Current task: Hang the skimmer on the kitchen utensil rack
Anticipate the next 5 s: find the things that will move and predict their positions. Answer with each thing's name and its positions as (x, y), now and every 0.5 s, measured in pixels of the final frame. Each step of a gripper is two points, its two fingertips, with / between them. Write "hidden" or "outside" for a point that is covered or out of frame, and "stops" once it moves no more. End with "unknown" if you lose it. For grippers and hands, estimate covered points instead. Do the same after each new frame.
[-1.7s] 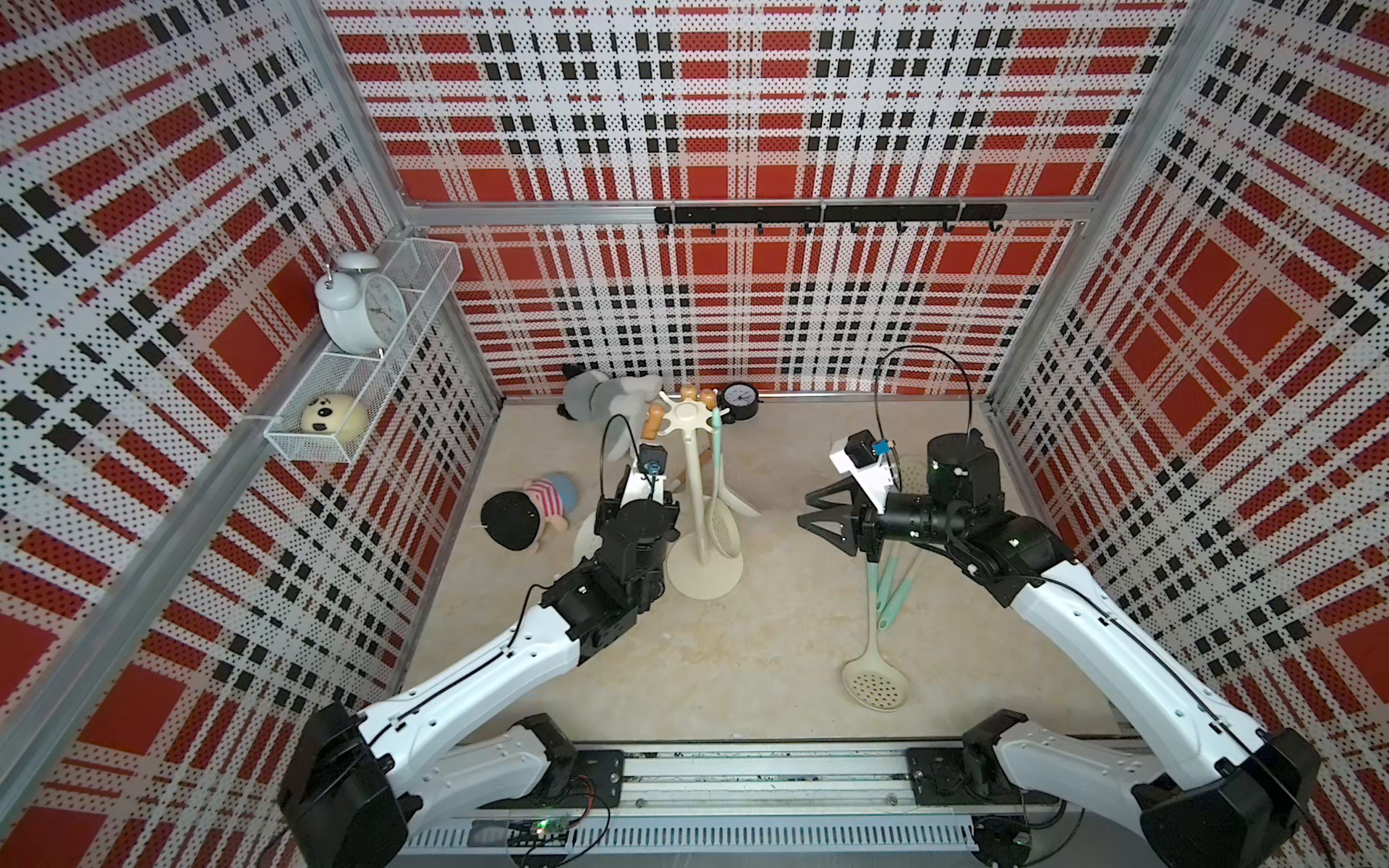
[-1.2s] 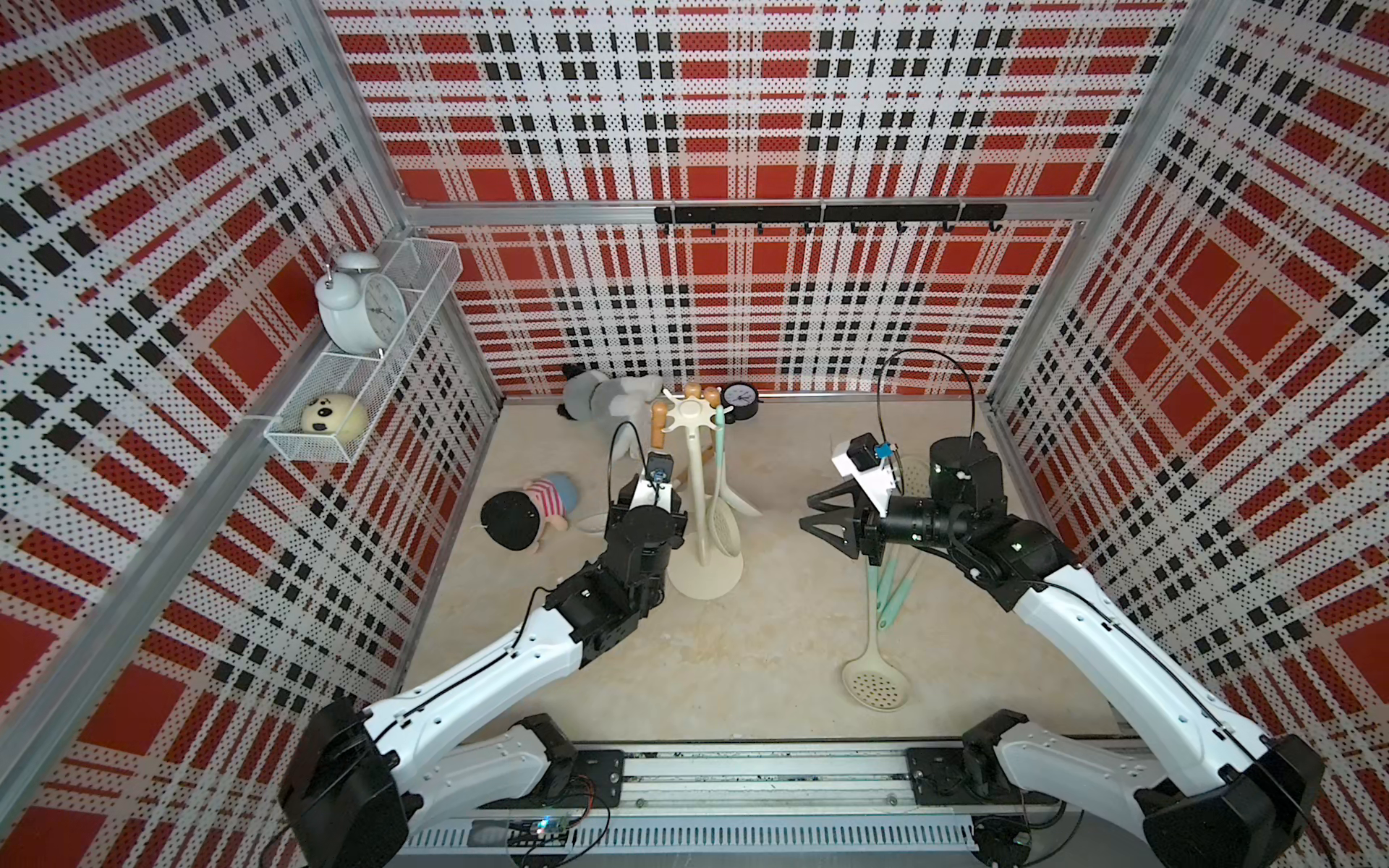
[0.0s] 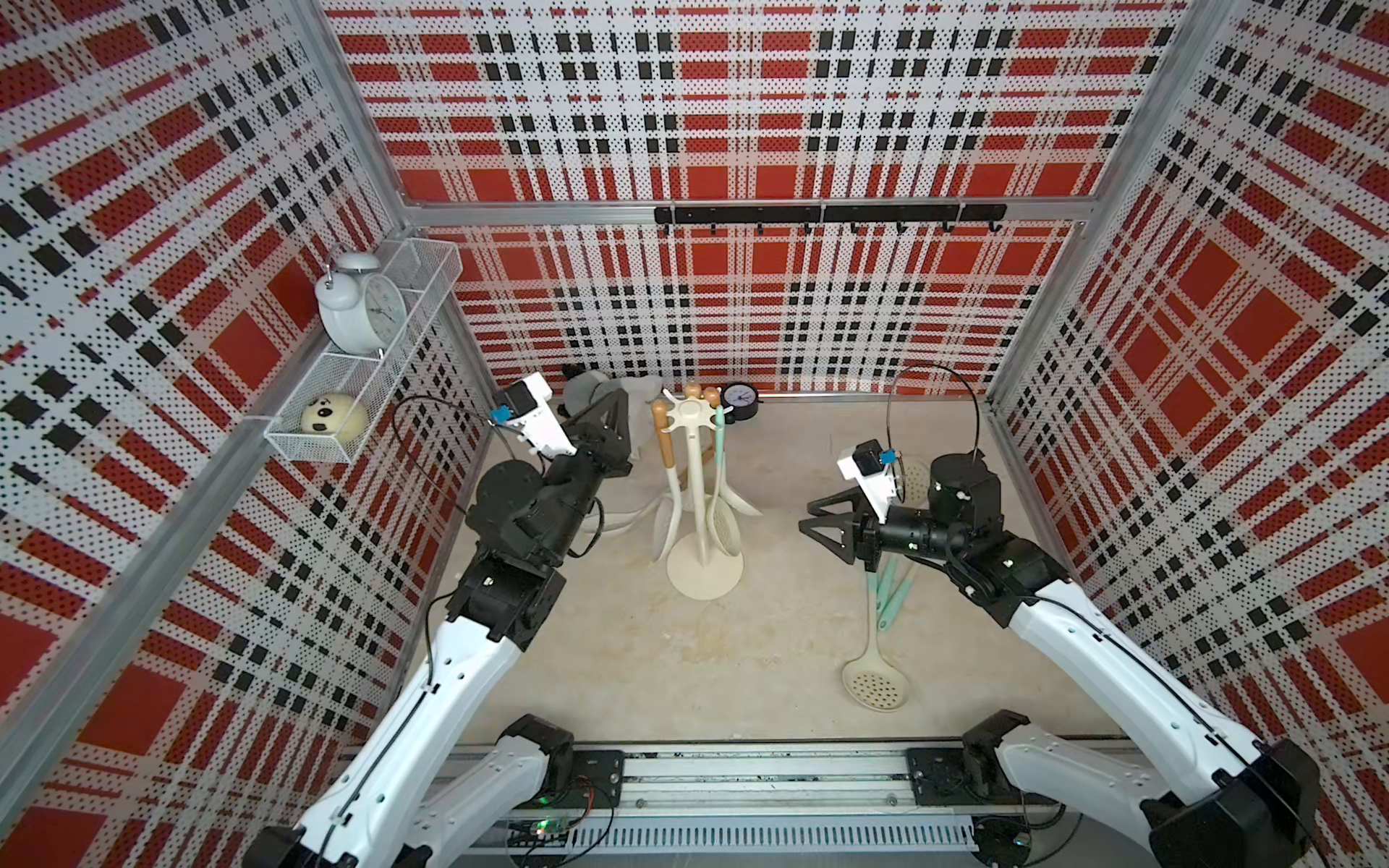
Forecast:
cream skimmer with mint handle: (872, 644) (872, 644) (872, 644) (872, 644) (872, 644) (872, 644) (872, 644) (872, 644) (874, 639) (845, 582) (812, 551)
robot's left gripper: (615, 395)/(623, 393) (646, 399)/(651, 397) (656, 398)/(660, 396) (565, 435)/(578, 429) (599, 501)/(609, 496) (641, 512)/(655, 513) (652, 520)/(667, 521) (638, 519)/(653, 520) (609, 513)/(626, 514) (690, 463)/(708, 471) (745, 453)/(761, 461)
robot's right gripper: (801, 525)/(810, 508) (787, 474)/(796, 465) (787, 473)/(796, 464) (803, 492)/(819, 485) (837, 506)/(859, 507) (874, 546)/(895, 550) (863, 577)/(882, 580) (862, 585)/(878, 584) (858, 582)/(867, 582) (837, 505)/(844, 502) (787, 493)/(794, 486)

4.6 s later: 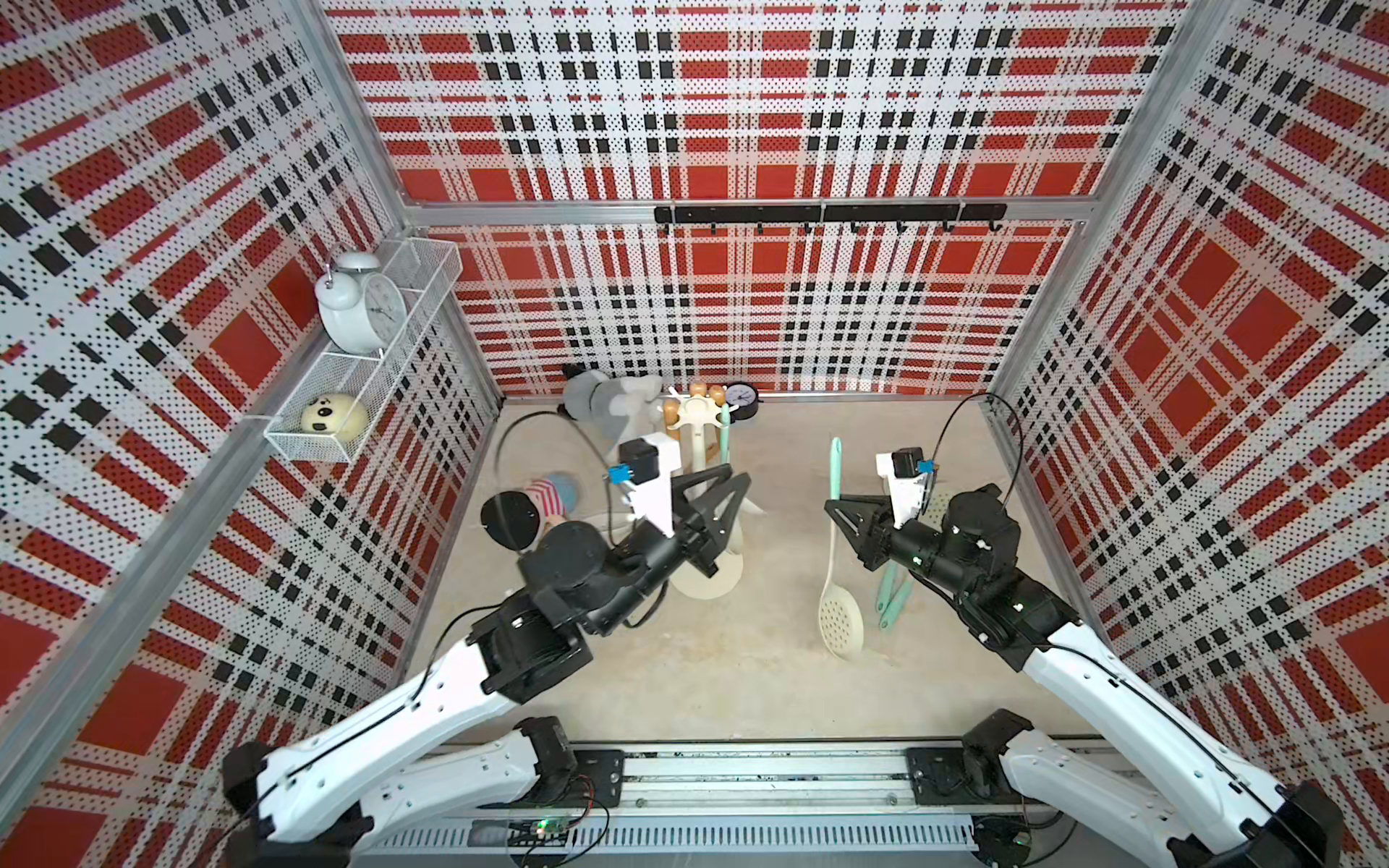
cream skimmer with mint handle: (838, 569) (810, 548) (814, 540) (814, 538) (800, 538) (795, 534) (780, 524) (745, 509) stops
robot's left gripper: (733, 469)/(750, 480) (697, 426)/(713, 431) (616, 399)/(627, 400) (633, 410)/(644, 411) (642, 414)/(654, 416) (647, 416)/(658, 417) (646, 416)/(657, 418) (635, 426)/(651, 428) (635, 442)/(648, 445) (649, 453)/(660, 456) (703, 507)/(711, 513)
robot's right gripper: (826, 505)/(832, 501) (780, 487)/(787, 479) (767, 486)/(773, 477) (760, 482)/(767, 474) (755, 483)/(761, 476) (752, 479)/(758, 471) (748, 478)/(754, 470) (726, 495)/(747, 471) (750, 436)/(751, 435) (724, 443)/(725, 442) (797, 479)/(804, 473)

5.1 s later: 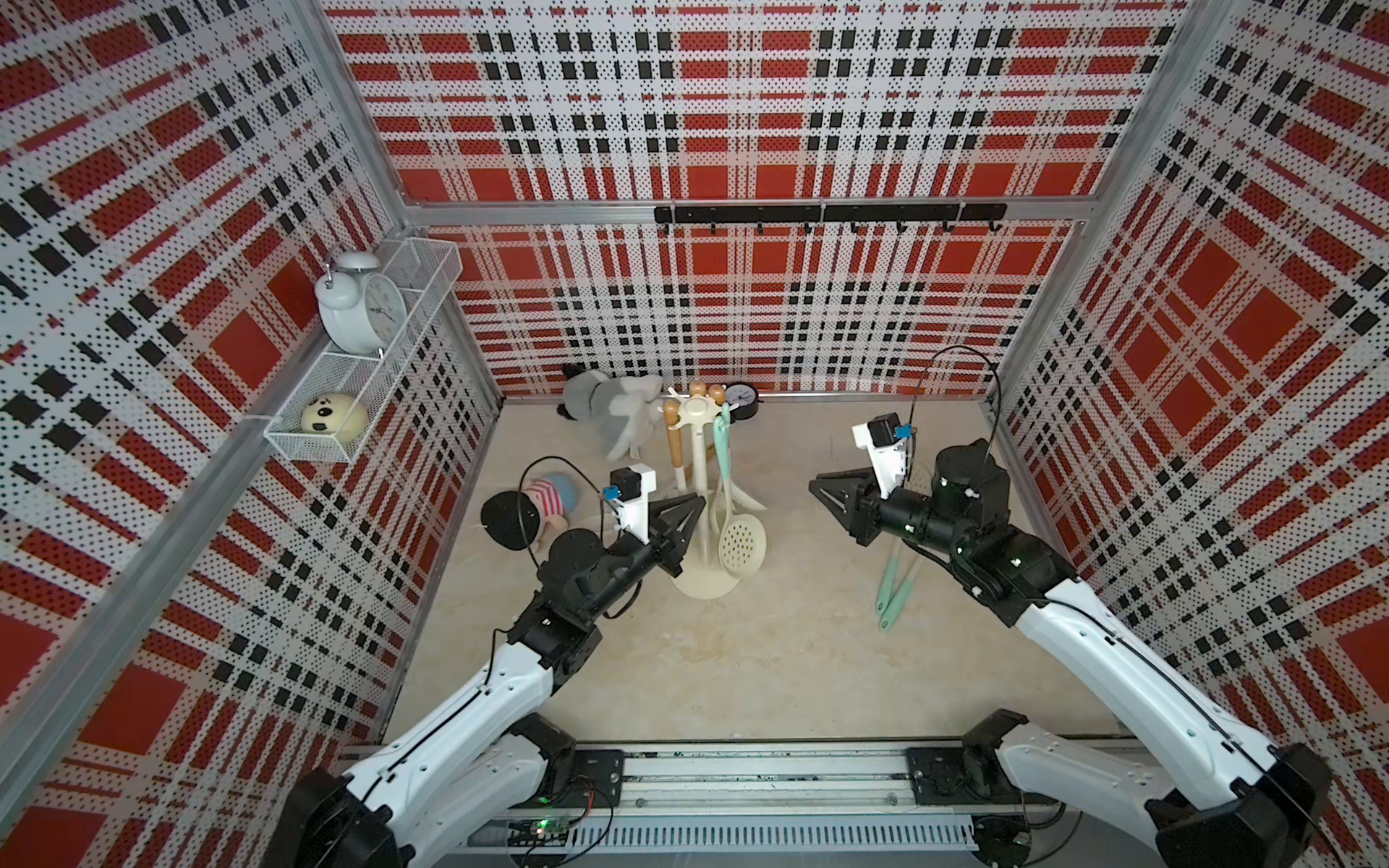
cream skimmer with mint handle: (736, 506) (736, 506) (736, 506) (741, 503) (751, 497) (699, 499) (689, 503) (694, 504) stops
cream skimmer with mint handle: (901, 519) (901, 519) (901, 519) (901, 519) (901, 519) (901, 519) (901, 519) (901, 519) (901, 519) (892, 509) (898, 439)
robot's left gripper: (694, 496)/(702, 500) (694, 483)/(701, 488) (688, 475)/(708, 485) (706, 471)/(717, 477) (710, 473)/(722, 476) (709, 469)/(721, 467) (699, 468)/(742, 454) (726, 479)/(770, 478) (741, 496)/(777, 513) (717, 502)/(747, 518) (701, 463)/(732, 481)
robot's right gripper: (810, 486)/(817, 481) (816, 498)/(823, 493) (818, 502)/(824, 497) (819, 505)/(824, 501) (826, 509)/(831, 506) (883, 518)/(889, 517) (912, 520)/(928, 523) (918, 535)/(935, 541) (895, 530)/(913, 537) (888, 526)/(891, 528) (882, 455)/(882, 458)

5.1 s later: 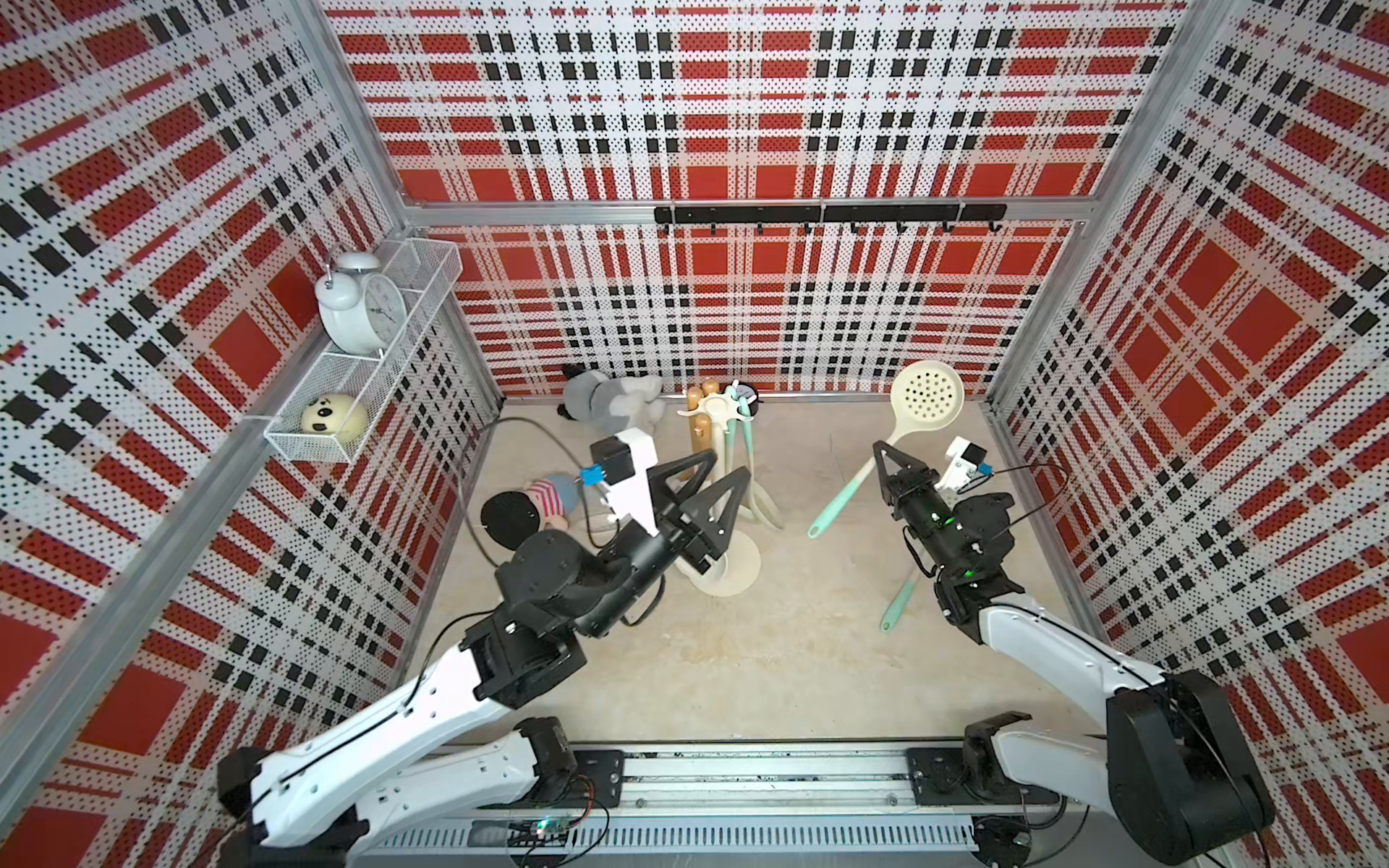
cream skimmer with mint handle: (899, 430) (941, 356) (970, 335) (972, 340) (940, 336) (897, 332) (876, 398) (877, 428) (886, 447) (892, 459) (897, 483)
robot's left gripper: (720, 454)/(752, 473) (792, 393)/(832, 407) (836, 411)/(855, 419) (848, 434)/(851, 436) (798, 406)/(804, 408) (783, 387)/(790, 390) (780, 432)/(787, 436) (782, 445)/(789, 449) (786, 458)/(792, 462) stops
robot's right gripper: (879, 443)/(879, 445) (901, 363)/(898, 363) (925, 351)/(920, 350) (931, 348)/(926, 348) (956, 399)/(925, 394) (918, 417)/(972, 383) (827, 449)/(859, 392) (816, 459)/(830, 421) (817, 452)/(823, 437) (814, 465)/(826, 436) (812, 456)/(817, 445)

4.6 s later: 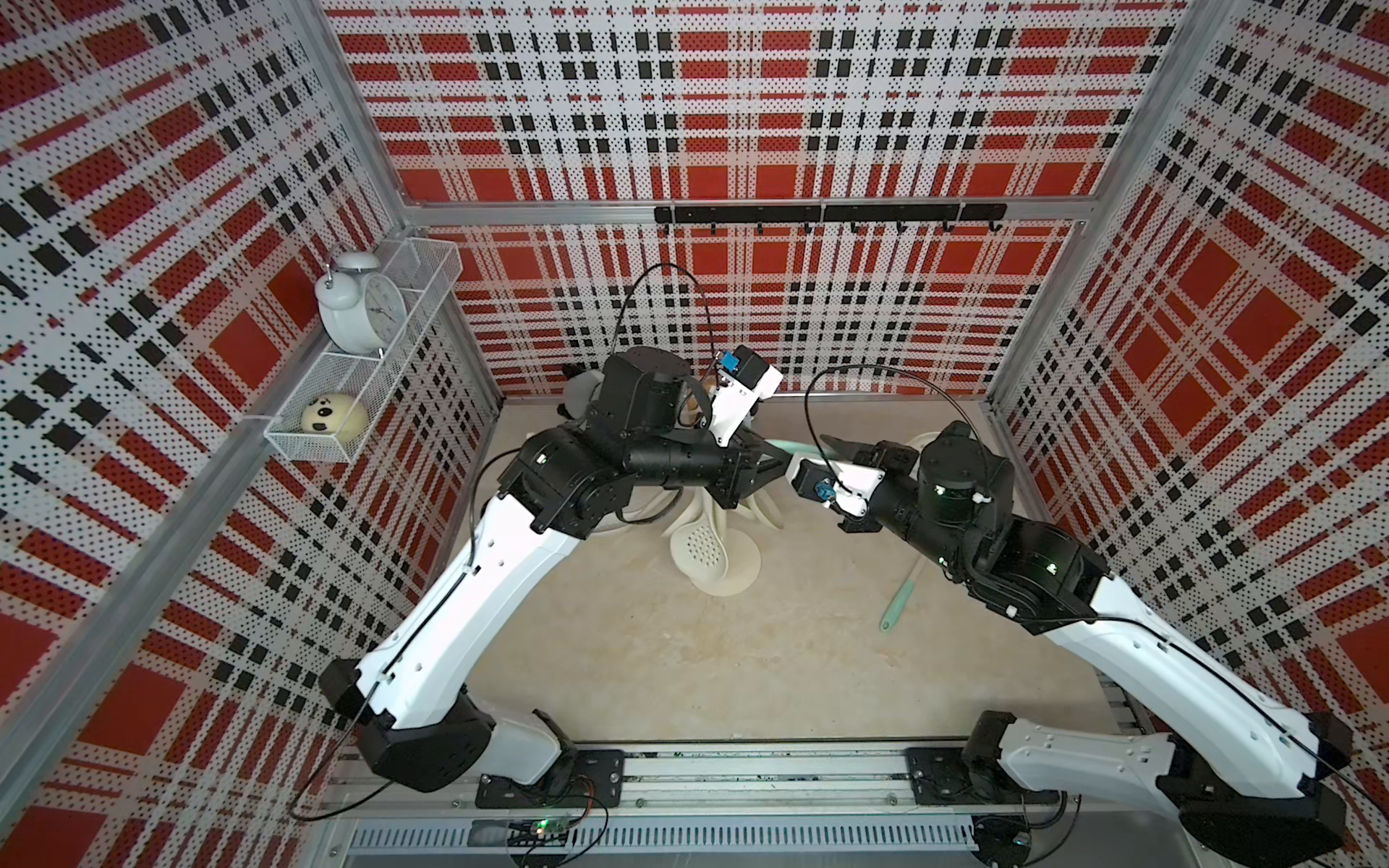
cream skimmer with mint handle: (894, 462) (898, 490) (890, 510) (868, 520) (846, 529) (827, 529) (819, 526) (811, 523) (761, 506) stops
robot's left gripper: (788, 459)/(793, 464) (785, 453)/(795, 462) (683, 409)/(716, 436) (625, 397)/(657, 404) (652, 402)/(682, 409) (668, 409)/(700, 416) (668, 409)/(700, 416) (671, 410)/(702, 418) (646, 412)/(688, 423) (636, 477)/(682, 494) (709, 542)/(749, 562)
robot's right gripper: (813, 462)/(824, 437) (813, 460)/(819, 449) (858, 456)/(866, 447) (805, 472)/(809, 467) (795, 470)/(799, 465) (774, 478)/(779, 472) (771, 484)/(775, 478) (763, 479)/(768, 472) (750, 511)/(784, 469) (846, 522)/(896, 521) (908, 547)/(946, 565)

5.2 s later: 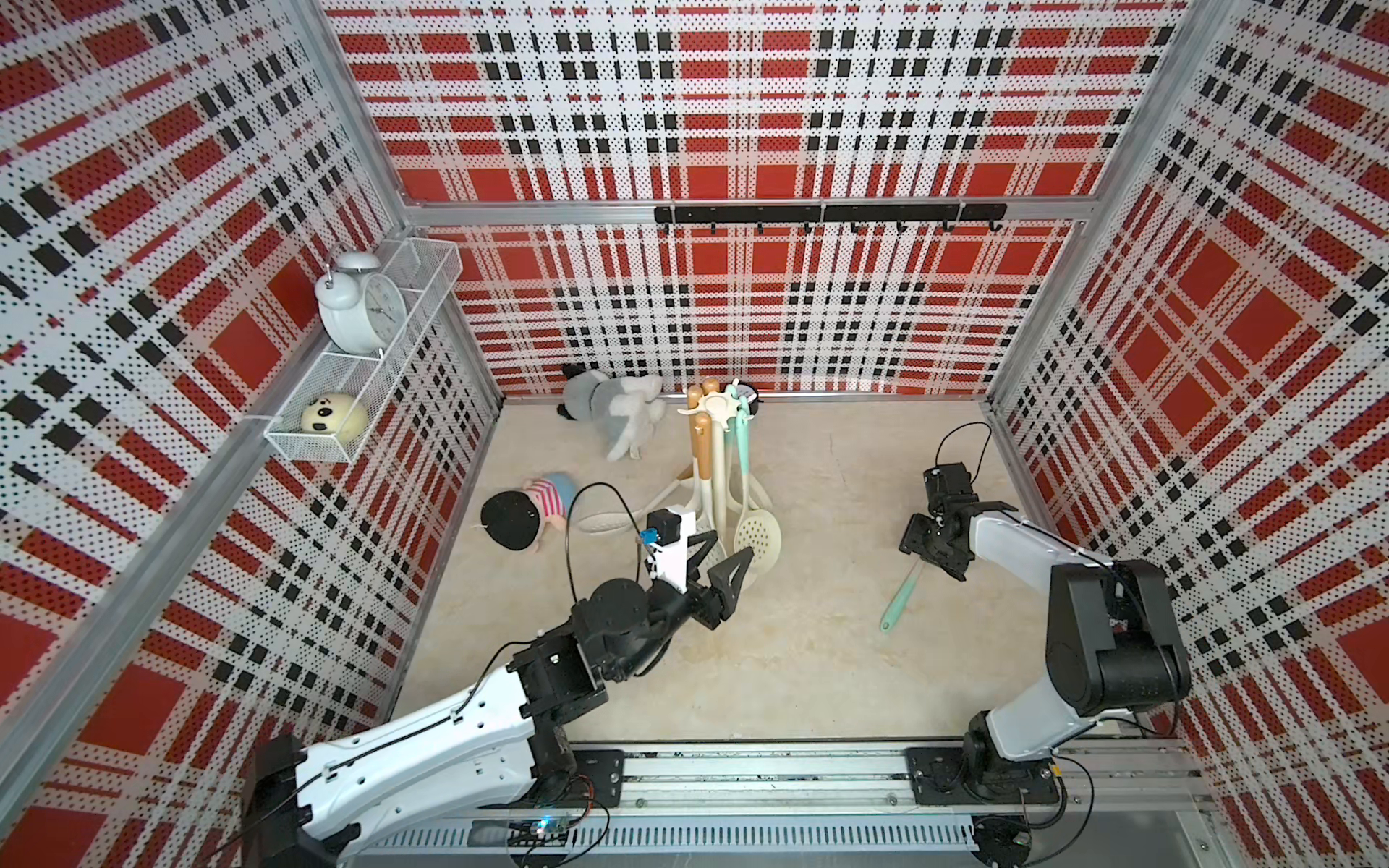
cream skimmer with mint handle: (929, 540) (926, 543) (927, 514) (979, 424) (1013, 374) (1034, 349) (1040, 347) (1040, 349) (961, 373) (892, 395) (860, 454)
robot's left gripper: (716, 534)/(750, 550) (718, 533)/(748, 548) (707, 506)/(737, 522) (764, 442)/(795, 455) (841, 415)/(870, 428) (880, 437)/(900, 445) (874, 426)/(895, 435) (872, 428)/(877, 430) (827, 397)/(833, 398) (793, 382)/(800, 384) (793, 423)/(800, 426)
robot's right gripper: (912, 544)/(944, 558) (915, 551)/(930, 558) (928, 524)/(931, 526) (953, 429)/(952, 431) (988, 363)/(984, 364) (987, 358)/(983, 359) (991, 361)/(987, 362) (991, 364)/(987, 364) (989, 423)/(972, 428) (877, 452)/(929, 411) (832, 481)/(864, 434)

